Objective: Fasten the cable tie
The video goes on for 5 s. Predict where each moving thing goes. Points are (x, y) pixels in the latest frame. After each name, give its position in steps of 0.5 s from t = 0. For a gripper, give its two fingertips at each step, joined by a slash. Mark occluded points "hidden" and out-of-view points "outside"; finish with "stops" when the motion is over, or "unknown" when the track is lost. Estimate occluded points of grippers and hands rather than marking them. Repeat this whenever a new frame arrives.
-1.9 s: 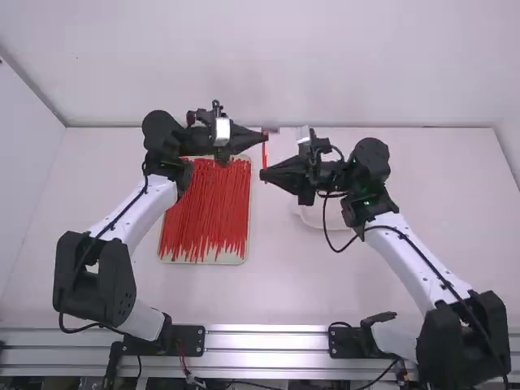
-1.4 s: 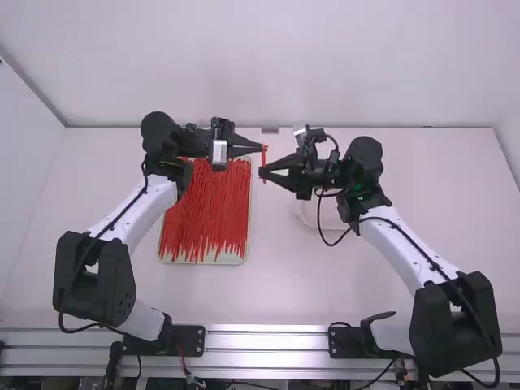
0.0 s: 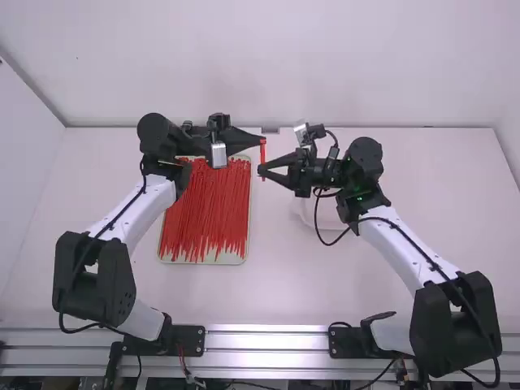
red cable tie: (262, 160) (262, 161) (262, 160) (265, 159) (266, 161) (268, 171) (271, 174) (274, 176) (274, 176) (275, 180) (273, 188)
robot's left gripper: (265, 140)/(265, 140) (264, 146)/(264, 146) (265, 152)/(265, 152) (269, 155)/(269, 155) (270, 155)/(270, 155) (273, 165)/(273, 165) (281, 172)/(281, 172) (278, 169)/(278, 169) (278, 168)/(278, 168) (278, 174)/(278, 174) (275, 199)/(275, 199)
robot's right gripper: (260, 168)/(260, 168) (259, 165)/(259, 165) (258, 163)/(258, 163) (262, 159)/(262, 159) (264, 167)/(264, 161) (281, 160)/(281, 151) (272, 165)/(271, 156) (272, 162)/(271, 158) stops

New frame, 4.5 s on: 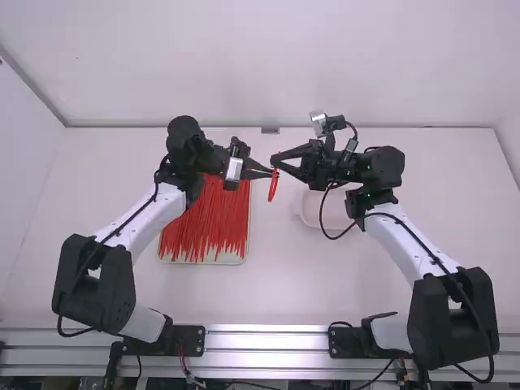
red cable tie: (275, 180) (273, 188) (273, 193) (274, 192) (275, 184) (277, 174) (277, 166) (277, 163) (286, 159) (301, 155) (316, 150)
robot's left gripper: (278, 174)/(278, 174) (275, 199)/(275, 199) (279, 214)/(279, 214) (280, 214)/(280, 214) (281, 207)/(281, 207) (284, 195)/(284, 195) (284, 191)/(284, 191) (285, 189)/(285, 189) (285, 190)/(285, 190) (285, 188)/(285, 190) (285, 168)/(285, 204)
robot's right gripper: (272, 159)/(272, 159) (272, 160)/(272, 160) (272, 162)/(272, 162) (270, 163)/(270, 163) (278, 162)/(278, 146) (308, 161)/(311, 150) (281, 188)/(280, 167) (272, 187)/(274, 166) (268, 179)/(268, 173) (269, 177)/(269, 177) (294, 166)/(294, 166)

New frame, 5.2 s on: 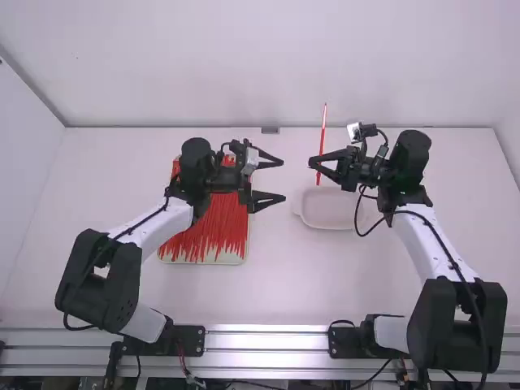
red cable tie: (322, 149) (326, 164) (327, 178) (328, 194) (327, 201) stops
robot's left gripper: (283, 163)/(285, 198) (276, 160)/(285, 190) (270, 161)/(282, 189) (269, 161)/(281, 190) (262, 166)/(278, 190) (246, 171)/(266, 195) (244, 174)/(265, 195) (198, 163)/(221, 172) (173, 192)/(187, 194) (173, 222)/(175, 222) (174, 230)/(174, 230)
robot's right gripper: (309, 161)/(309, 161) (316, 173)/(316, 173) (321, 183)/(321, 183) (322, 191)/(332, 190) (316, 192)/(342, 191) (310, 193)/(339, 188) (304, 194)/(333, 187) (347, 183)/(373, 181) (365, 203)/(380, 204) (366, 231)/(369, 232) (371, 228)/(371, 228)

